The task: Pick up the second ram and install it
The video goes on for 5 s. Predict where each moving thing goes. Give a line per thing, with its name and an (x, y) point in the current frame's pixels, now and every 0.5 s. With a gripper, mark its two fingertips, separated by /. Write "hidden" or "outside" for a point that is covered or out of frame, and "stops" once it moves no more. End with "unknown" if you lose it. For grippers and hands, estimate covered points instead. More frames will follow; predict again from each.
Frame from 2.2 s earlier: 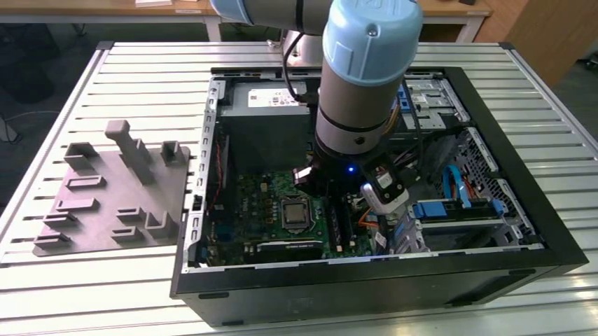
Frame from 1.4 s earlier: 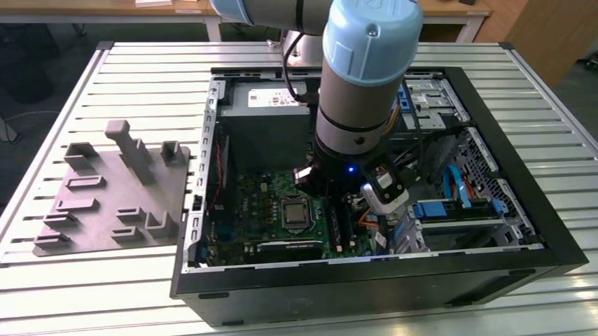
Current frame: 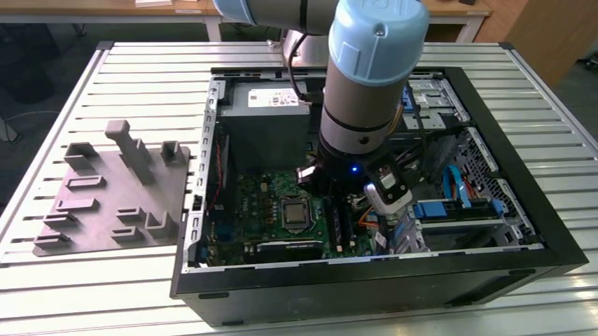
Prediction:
gripper: (339, 205)/(337, 205) (339, 205)/(337, 205) (339, 205)/(336, 206) (339, 204)/(336, 205) (338, 204)/(336, 204) (338, 204)/(336, 205) (338, 204)/(336, 205) (338, 204)/(336, 205) (340, 204)/(334, 204) (342, 198)/(335, 198) (340, 192)/(339, 192)

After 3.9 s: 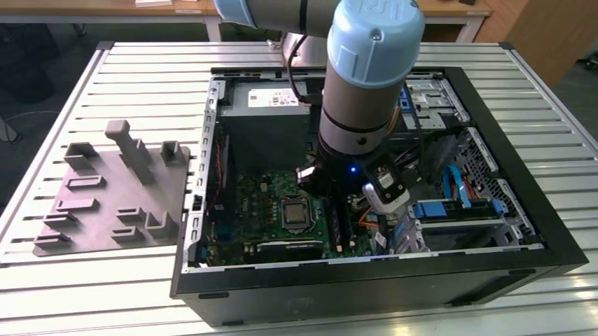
gripper: (340, 204)/(334, 205) (342, 199)/(335, 200) (340, 193)/(339, 193) (341, 189)/(340, 189) (341, 188)/(340, 188) (341, 188)/(340, 188) (341, 188)/(340, 188) (340, 189)/(339, 189) (338, 186)/(337, 186) (335, 183)/(334, 183) (333, 181)/(332, 181)

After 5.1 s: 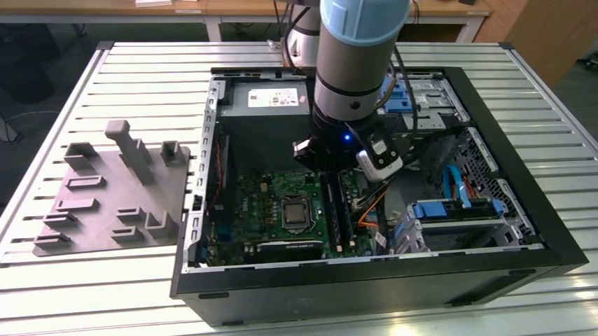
gripper: (333, 181)/(332, 181) (332, 182)/(332, 182) (332, 180)/(332, 180) (333, 180)/(332, 180) (334, 189)/(334, 189) (336, 198)/(336, 198) (338, 208)/(337, 208) (339, 218)/(339, 218) (339, 221)/(339, 221) stops

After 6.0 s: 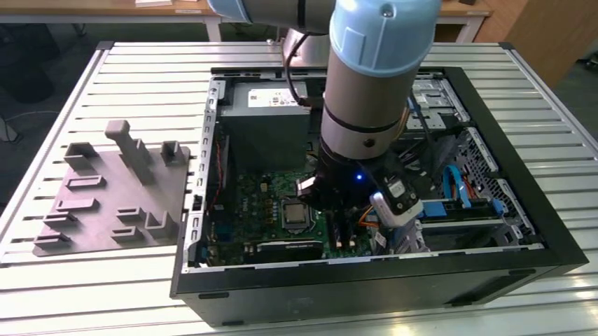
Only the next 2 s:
gripper: (340, 220)/(340, 220) (339, 210)/(339, 210) (337, 200)/(337, 200) (338, 196)/(338, 196) (339, 191)/(339, 191)

